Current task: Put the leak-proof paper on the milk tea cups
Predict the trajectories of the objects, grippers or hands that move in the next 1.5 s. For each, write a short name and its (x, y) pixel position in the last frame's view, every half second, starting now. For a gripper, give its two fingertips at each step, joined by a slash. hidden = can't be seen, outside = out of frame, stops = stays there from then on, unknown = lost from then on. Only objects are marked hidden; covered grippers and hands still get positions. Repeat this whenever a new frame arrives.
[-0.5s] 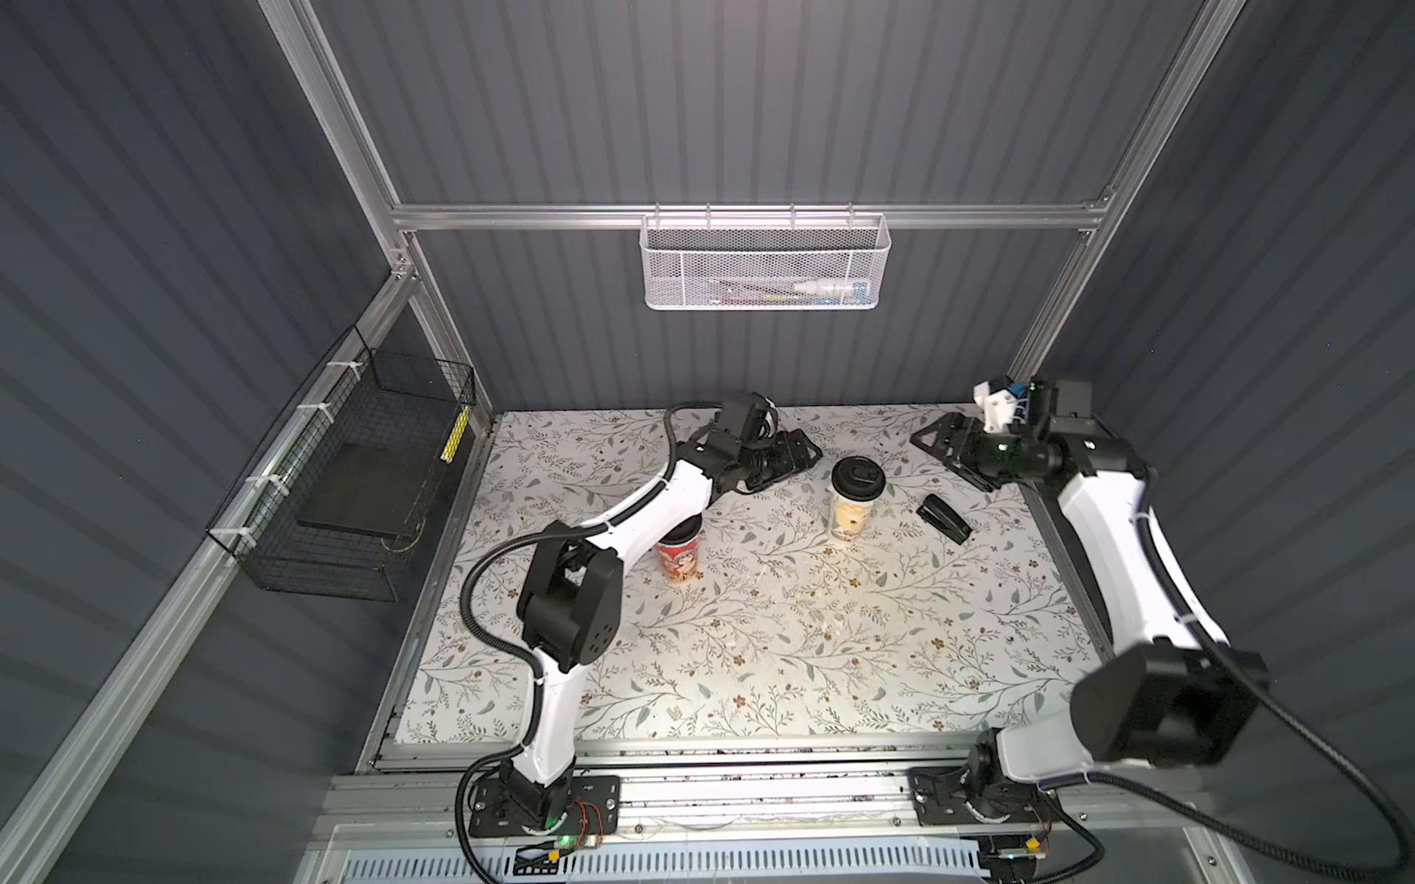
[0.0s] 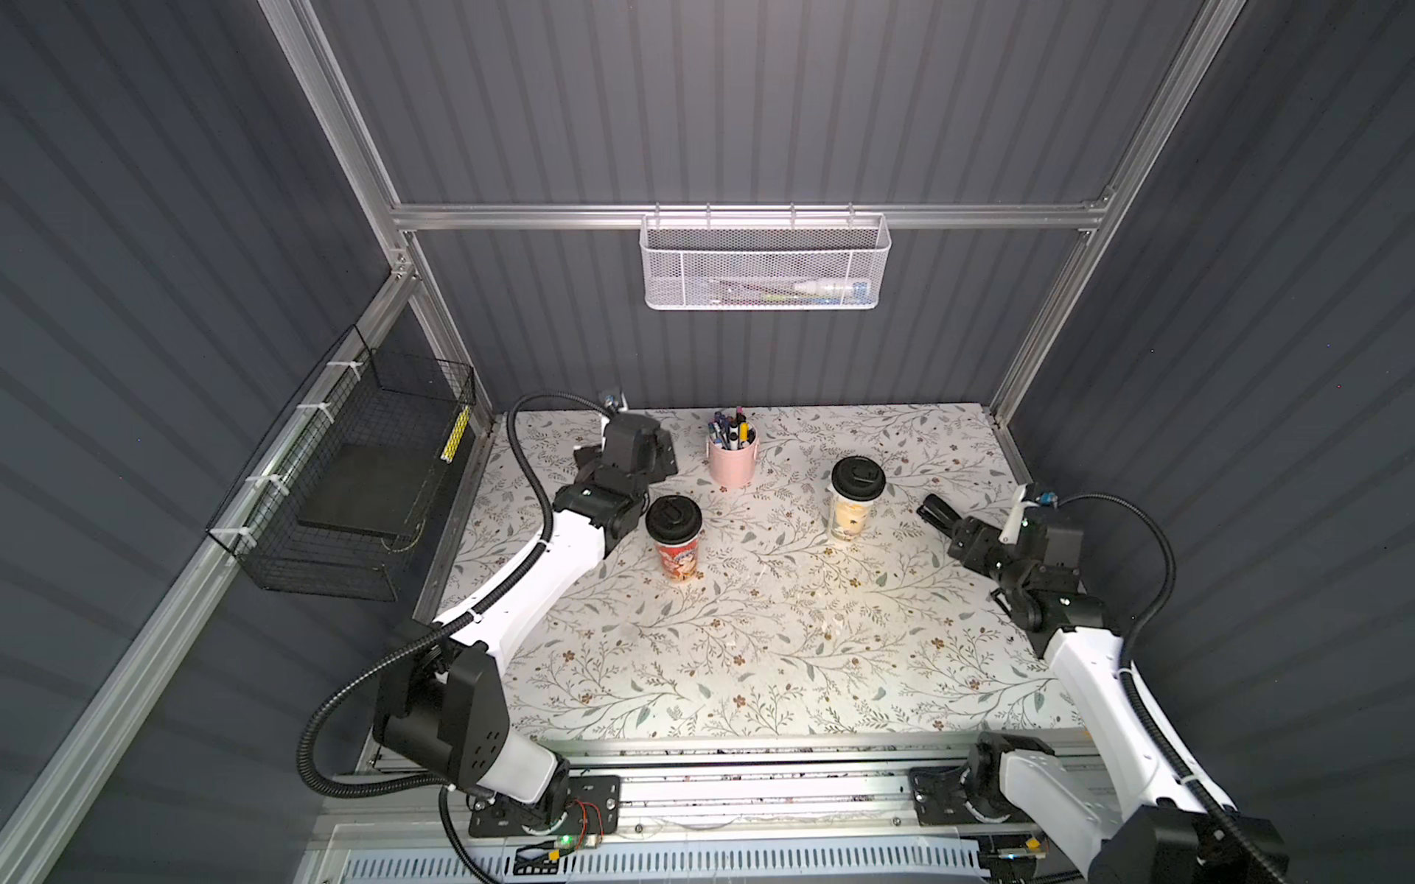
robot's left gripper: (595, 450)/(652, 439) (524, 542)/(578, 529) (547, 544)/(599, 539) (542, 541)/(594, 534)
robot's right gripper: (958, 524)/(1001, 542) (941, 537)/(986, 547) (925, 524)/(975, 530) (924, 522)/(974, 528)

